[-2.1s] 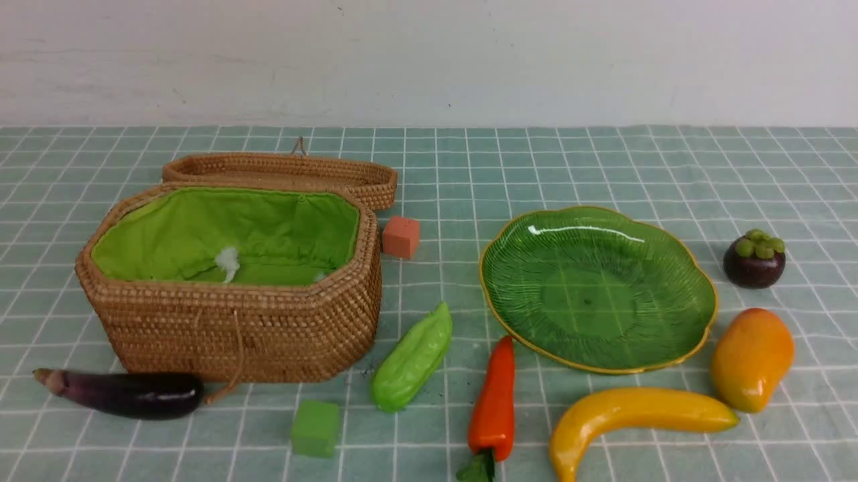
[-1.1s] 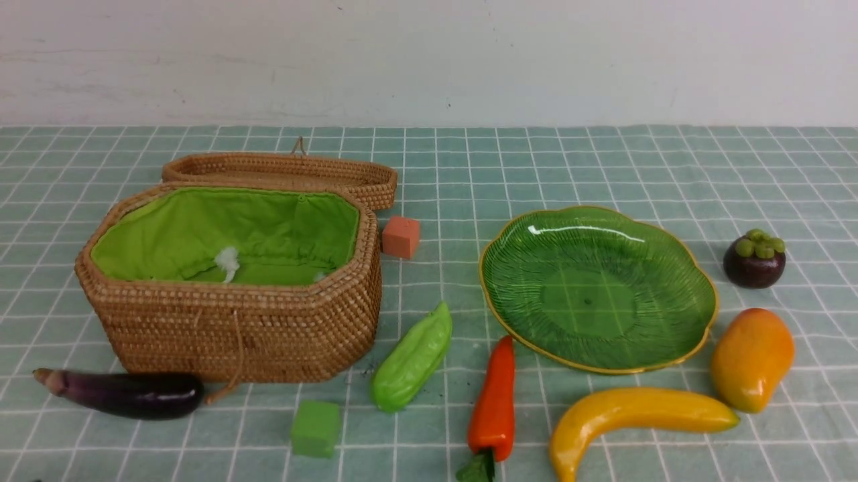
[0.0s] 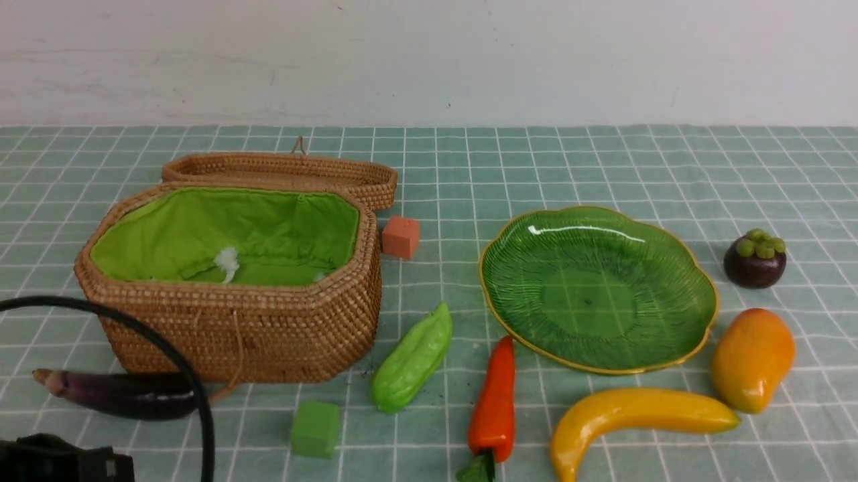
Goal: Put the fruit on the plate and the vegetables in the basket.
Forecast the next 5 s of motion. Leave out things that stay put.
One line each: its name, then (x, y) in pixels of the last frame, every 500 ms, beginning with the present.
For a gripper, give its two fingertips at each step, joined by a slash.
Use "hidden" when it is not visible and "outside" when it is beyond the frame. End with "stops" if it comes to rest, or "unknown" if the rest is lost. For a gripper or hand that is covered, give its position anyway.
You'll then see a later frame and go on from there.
purple eggplant: (125, 394) (125, 394) (125, 394) (125, 394) (125, 394) (122, 394) (120, 393) (113, 389) (80, 361) (29, 317) (155, 215)
robot's left gripper: (120, 479)/(120, 479) (115, 395)/(115, 395) (12, 378)/(12, 378) (27, 416)/(62, 371) (37, 420)/(68, 372) (38, 420)/(67, 375) (44, 416)/(65, 382) (49, 414)/(64, 391) (4, 350)/(21, 326) outside (214, 65)/(232, 91)

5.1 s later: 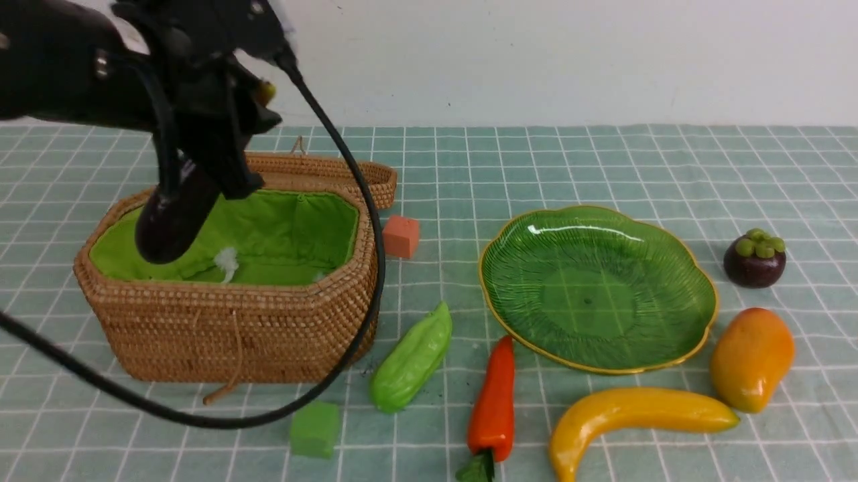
purple eggplant: (189, 191) (225, 235) (261, 278) (261, 278) (261, 278) hidden hidden (261, 278) (261, 278) (261, 278) hidden
green gourd: (413, 357) (413, 357) (413, 357) (413, 357) (413, 357) (418, 352) (333, 268) (198, 186) (204, 249) (208, 278) hidden
robot's left gripper: (257, 98)/(270, 124) (272, 151)/(282, 178) (261, 162)/(306, 209) (468, 346)/(473, 350) (411, 305)/(455, 343) (414, 329)/(449, 362) (460, 229)/(493, 269) (221, 185)/(234, 228) (227, 190)/(261, 247) (441, 316)/(445, 318) (471, 397)/(535, 426)

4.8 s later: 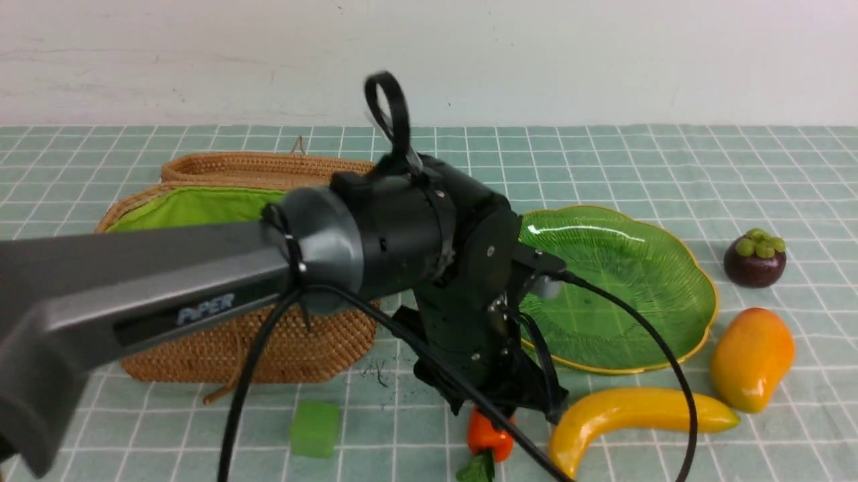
orange carrot with green leaves: (492, 410) (473, 408) (366, 322) (245, 209) (232, 235) (225, 250) stops
yellow banana: (633, 418) (633, 418) (633, 418) (633, 418) (633, 418) (633, 418) (633, 418) (633, 418) (637, 420) (659, 404) (654, 283)
robot's left gripper: (467, 399)/(503, 420) (464, 398)/(503, 418) (378, 299)/(411, 334) (232, 191)/(242, 230) (227, 165)/(268, 208) (233, 285)/(233, 285) (154, 441)/(154, 441) (156, 435)/(156, 435) (156, 435)/(156, 435) (158, 439)/(158, 439) (170, 387)/(170, 387)
robot's right gripper: outside outside outside outside outside (787, 363)/(797, 351) (586, 443)/(616, 437) (529, 451)/(591, 456) (537, 462)/(577, 467) outside (596, 318)/(629, 323)

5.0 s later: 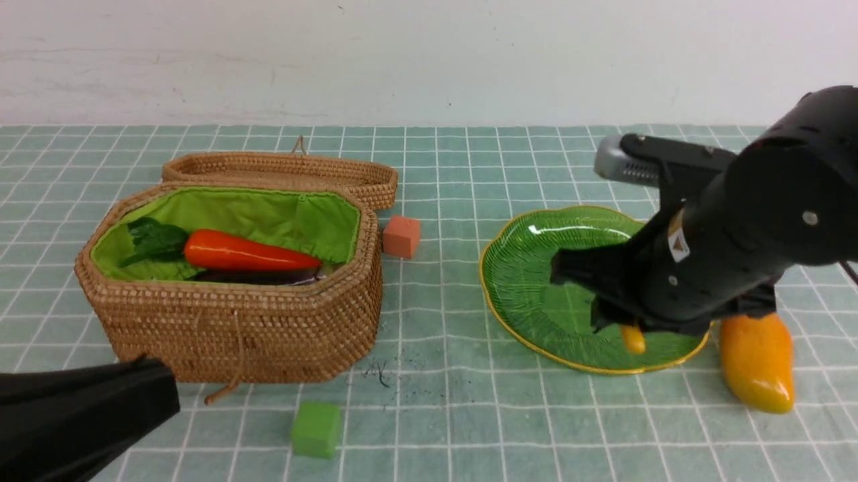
yellow banana: (654, 283) (594, 299) (564, 295) stops
orange mango: (756, 356) (756, 356) (756, 356) (758, 353) (749, 332) (680, 268) (622, 285) (630, 305) (628, 303) (630, 304) (641, 309)
purple mangosteen: hidden (755, 260) (755, 260) (755, 260) (755, 260) hidden hidden (755, 259) (756, 258) (728, 248) (651, 230)
robot's left gripper: (170, 387)/(170, 387) (171, 369)/(171, 369) (170, 368)/(171, 368) (167, 363)/(168, 364) (166, 366)/(168, 368) (166, 363)/(169, 367) (165, 356)/(168, 360) stops
robot's right gripper: (596, 318)/(629, 323) (566, 314)/(626, 315) (743, 313)/(807, 317) (737, 349)/(808, 369) (728, 379)/(785, 390) (621, 300)/(672, 312) (670, 275)/(740, 287) (757, 230)/(820, 245) (728, 259)/(785, 272) (738, 256)/(792, 266) (610, 232)/(659, 238)

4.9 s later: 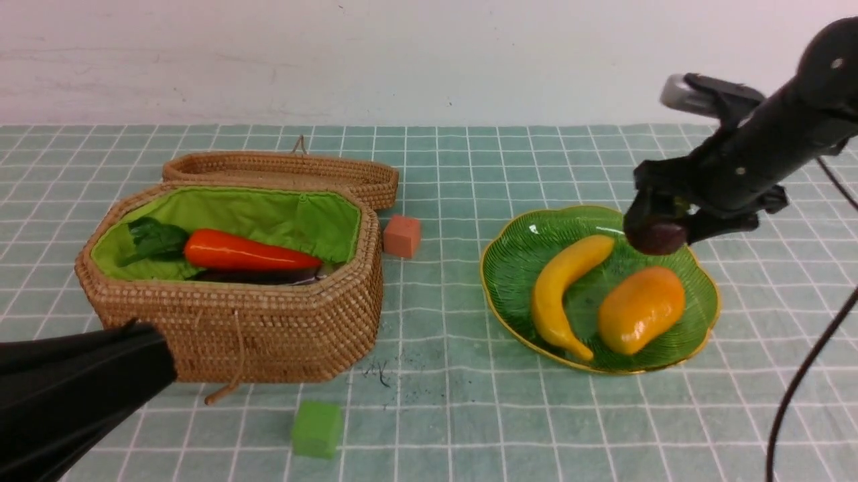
purple mangosteen: (657, 226) (626, 246) (608, 258) stops
robot's left gripper: (165, 350)/(168, 354) (165, 361)/(169, 366) (142, 397)/(142, 397) outside outside outside outside outside (37, 459)/(37, 459) outside outside
robot's right gripper: (626, 227)/(677, 234) (594, 244)/(653, 250) (760, 207)/(775, 206) outside outside outside outside stops

